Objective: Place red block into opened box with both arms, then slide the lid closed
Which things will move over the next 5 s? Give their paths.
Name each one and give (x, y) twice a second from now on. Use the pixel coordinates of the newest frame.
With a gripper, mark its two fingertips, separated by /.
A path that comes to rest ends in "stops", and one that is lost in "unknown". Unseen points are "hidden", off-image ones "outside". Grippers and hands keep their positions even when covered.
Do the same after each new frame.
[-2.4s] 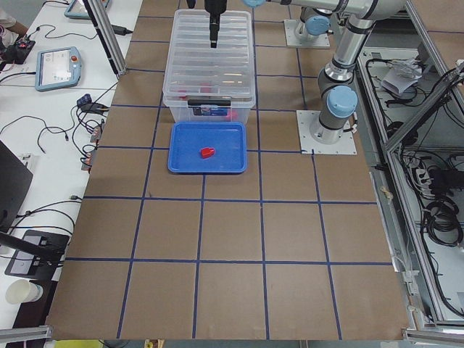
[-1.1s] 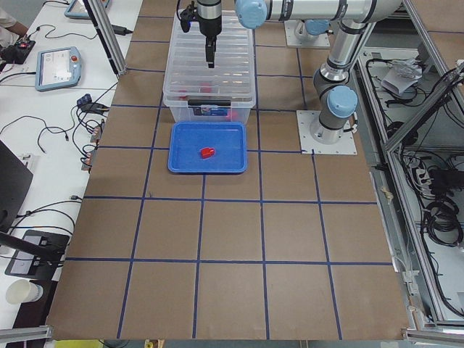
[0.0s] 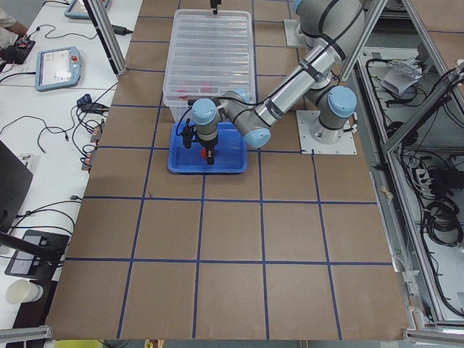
red block: (207, 153) (208, 153) (208, 152) (207, 150) (202, 135) (194, 108) (200, 77) (203, 84) (206, 91) hidden hidden
clear ribbed plastic lid: (210, 53) (211, 49) (211, 46) (211, 40) (212, 32) (213, 26) stops
robot's left gripper: (212, 162)/(211, 144) (209, 159)/(207, 142) (207, 162)/(206, 146) (206, 157)/(205, 150) (199, 145)/(198, 139) (190, 106)/(191, 100) (197, 81)/(197, 75) (202, 85)/(203, 80) (203, 96)/(204, 90) (207, 102)/(207, 97) (211, 108)/(211, 101)
robot's right gripper: (215, 15)/(219, 6) (215, 15)/(218, 6) (214, 12)/(218, 2) (215, 8)/outside (217, 2)/outside outside outside outside outside outside outside

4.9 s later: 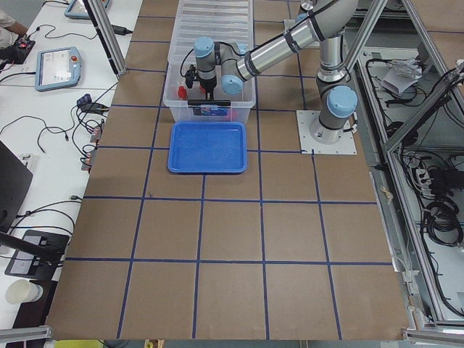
clear ribbed plastic lid: (213, 25) (213, 25) (213, 25) (213, 25) (213, 25) (213, 25) (213, 25) (213, 29) (212, 34) (211, 41) (210, 48)
robot's left gripper: (211, 106)/(211, 101) (205, 107)/(206, 93) (202, 89)/(203, 75) (207, 65)/(208, 50) (213, 53)/(213, 38) (213, 57)/(214, 43) (213, 58)/(213, 43) (213, 58)/(213, 44) stops
robot's right gripper: outside outside outside outside outside outside outside outside (220, 1)/outside (219, 8)/outside (219, 12)/(221, 1)

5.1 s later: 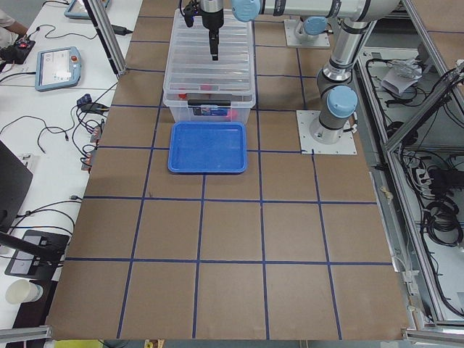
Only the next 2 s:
robot's right gripper: (219, 12)/(221, 1) (219, 12)/(221, 2) outside outside outside

